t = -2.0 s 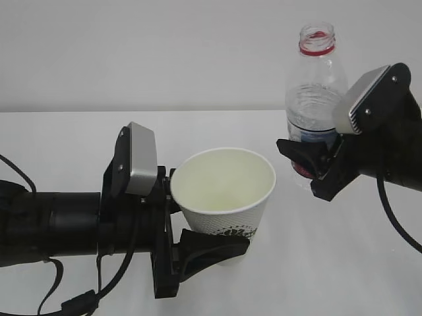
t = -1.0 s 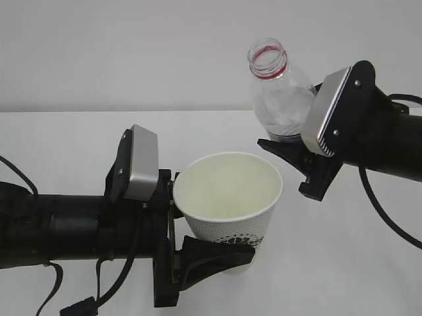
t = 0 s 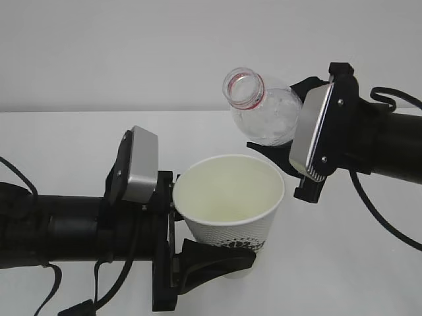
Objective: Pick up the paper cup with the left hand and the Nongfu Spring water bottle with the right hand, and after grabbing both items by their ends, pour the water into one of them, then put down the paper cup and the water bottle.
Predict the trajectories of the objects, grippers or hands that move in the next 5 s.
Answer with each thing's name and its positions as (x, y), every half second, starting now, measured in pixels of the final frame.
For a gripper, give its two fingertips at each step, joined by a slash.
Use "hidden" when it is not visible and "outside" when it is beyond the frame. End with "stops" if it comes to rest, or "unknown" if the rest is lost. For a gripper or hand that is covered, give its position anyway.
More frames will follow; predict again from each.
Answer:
white paper cup: (230, 210) (230, 210) (233, 202) (235, 196) (235, 196) (235, 196) (235, 189) (234, 185) (233, 186) (233, 189) (235, 194)
clear plastic water bottle with red neck ring: (272, 112) (274, 111) (277, 105) (281, 98) (283, 87) (286, 80) (288, 77) (289, 73) (290, 68) (291, 64) (293, 60)
robot's left gripper: (238, 209)/(250, 252) (237, 210)/(248, 252) (242, 192)/(255, 233) (241, 194)/(254, 235) (241, 194)/(254, 235) (241, 194)/(254, 235) (242, 185)/(256, 224) (242, 185)/(257, 223) (242, 186)/(256, 224) (240, 188)/(254, 226) (241, 190)/(254, 231)
robot's right gripper: (253, 142)/(264, 102) (255, 136)/(266, 94) (257, 122)/(268, 80) (259, 112)/(270, 70) (264, 102)/(277, 59) (267, 90)/(281, 47) (268, 84)/(282, 40) (269, 78)/(284, 33) (271, 69)/(286, 24) (275, 63)/(289, 18) (276, 56)/(292, 10)

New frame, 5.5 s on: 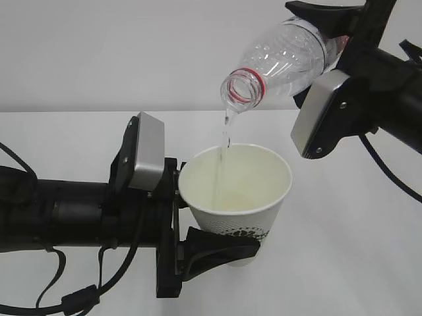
clear plastic water bottle with red neck ring: (294, 55) (296, 53) (296, 53) (296, 53) (297, 53) (297, 52) (297, 52) (297, 51) (298, 48) (298, 44) (299, 43)
robot's left gripper: (243, 198)/(254, 241) (243, 204)/(254, 246) (243, 207)/(254, 249) (243, 207)/(254, 248) (242, 199)/(254, 238) stops
robot's right gripper: (276, 56)/(293, 9) (278, 54)/(295, 8) (279, 54)/(295, 7) (279, 53)/(296, 7) (280, 53)/(296, 7) (280, 53)/(296, 7) (280, 52)/(296, 6) (280, 52)/(296, 5) (280, 47)/(298, 1) (280, 45)/outside (281, 41)/outside

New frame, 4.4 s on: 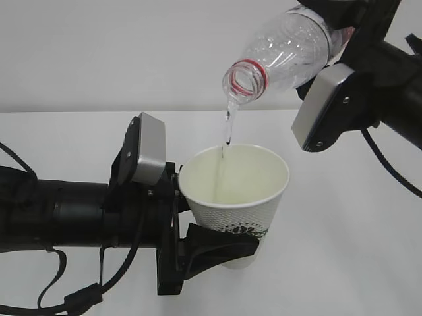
clear plastic water bottle with red neck ring: (298, 45) (299, 43) (299, 41) (301, 39) (303, 37) stops
robot's right gripper: (280, 45)/outside (281, 42)/outside (281, 39)/outside (282, 35)/outside (284, 32)/outside (287, 30)/outside stops

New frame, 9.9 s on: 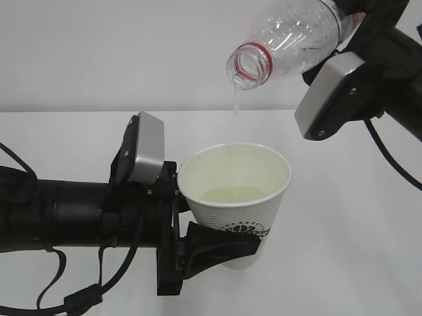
white paper cup: (235, 199) (235, 199) (235, 199) (235, 204) (236, 210) (236, 209) (235, 203) stops
robot's left gripper: (243, 200)/(254, 238) (243, 200)/(254, 238) (243, 200)/(254, 238) (243, 204)/(255, 243) (244, 210)/(254, 250) (244, 210)/(255, 249) (243, 205)/(255, 242) stops

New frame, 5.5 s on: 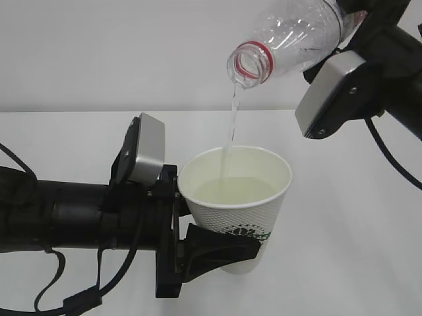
white paper cup: (235, 203) (235, 203) (235, 204) (235, 205) (234, 205) (231, 197) (230, 189) (230, 185) (229, 182) stops
clear plastic water bottle with red neck ring: (307, 31) (313, 24) (328, 12) (339, 6) (349, 1) (350, 11) (353, 34) (354, 59) (356, 77) (365, 91) (387, 96)
robot's left gripper: (243, 204)/(255, 241) (243, 204)/(255, 241) (243, 204)/(254, 242) (239, 207)/(251, 243) (239, 206)/(251, 243) (238, 198)/(251, 232) (236, 190)/(250, 224) (234, 183)/(249, 216) stops
robot's right gripper: (290, 22)/outside (290, 21)/outside (300, 13)/outside (310, 5)/outside (311, 18)/outside (309, 33)/(346, 15) (314, 48)/(349, 39) (317, 68)/(351, 63) (315, 99)/(348, 95) (330, 109)/(362, 106) (351, 114)/(383, 111)

